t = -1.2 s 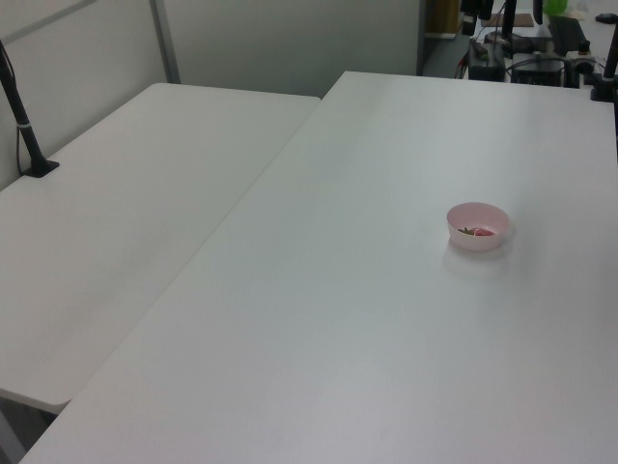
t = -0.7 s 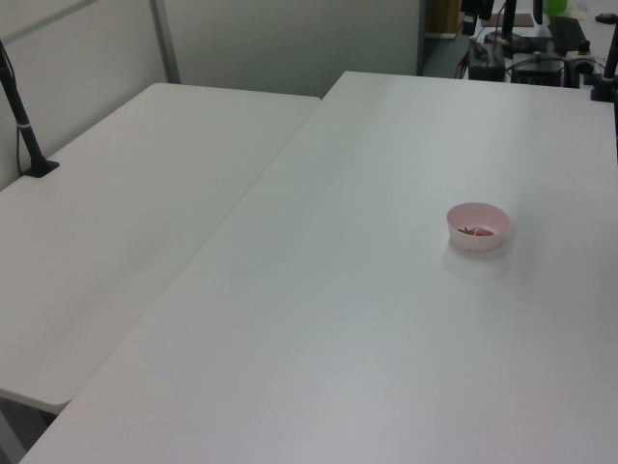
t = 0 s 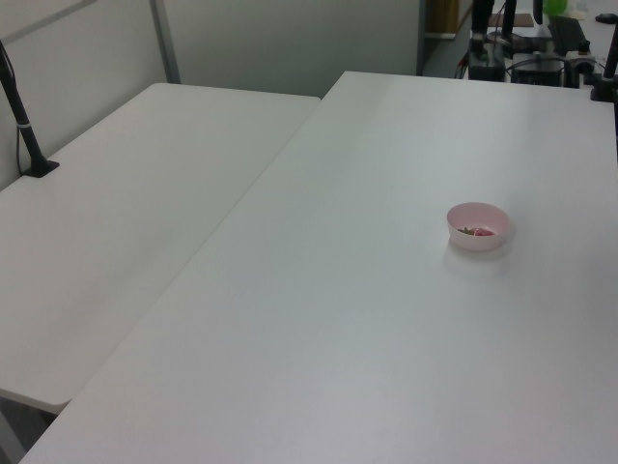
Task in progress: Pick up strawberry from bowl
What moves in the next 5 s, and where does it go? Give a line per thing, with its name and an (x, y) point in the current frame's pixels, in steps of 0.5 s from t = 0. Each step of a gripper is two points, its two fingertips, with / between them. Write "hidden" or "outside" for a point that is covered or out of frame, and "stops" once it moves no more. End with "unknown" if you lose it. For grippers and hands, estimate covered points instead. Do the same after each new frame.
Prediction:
red strawberry: (478, 235) (478, 235) (478, 235) (478, 235) (478, 235) (478, 234) (475, 229) (470, 209) (470, 167) (475, 146) (463, 152)
gripper: (481, 34)/(475, 50) (477, 98)/(489, 117) (478, 163)/(487, 173) (478, 198)/(491, 211) (472, 214)/(486, 229) (472, 224)/(484, 239) (471, 224)/(479, 234) (466, 213)/(473, 223) (466, 160)/(471, 170) (479, 139)/(480, 148) (456, 154)/(454, 163)

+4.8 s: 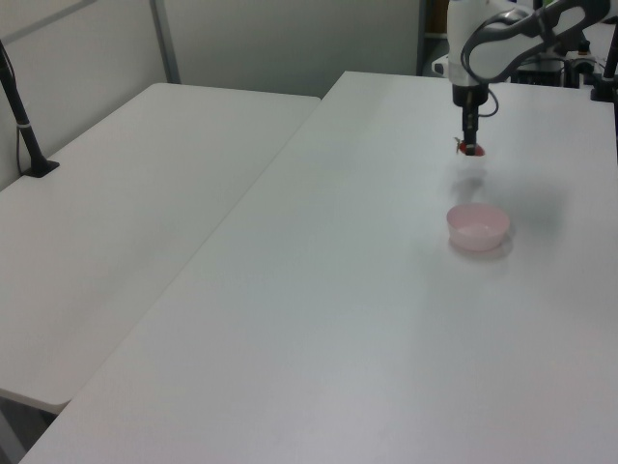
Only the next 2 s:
red strawberry: (470, 149) (454, 156) (447, 154) stops
gripper: (470, 146)/(470, 155) (450, 156)/(448, 166) (452, 126)/(442, 147) (468, 75)/(452, 93) (495, 38)/(474, 53)

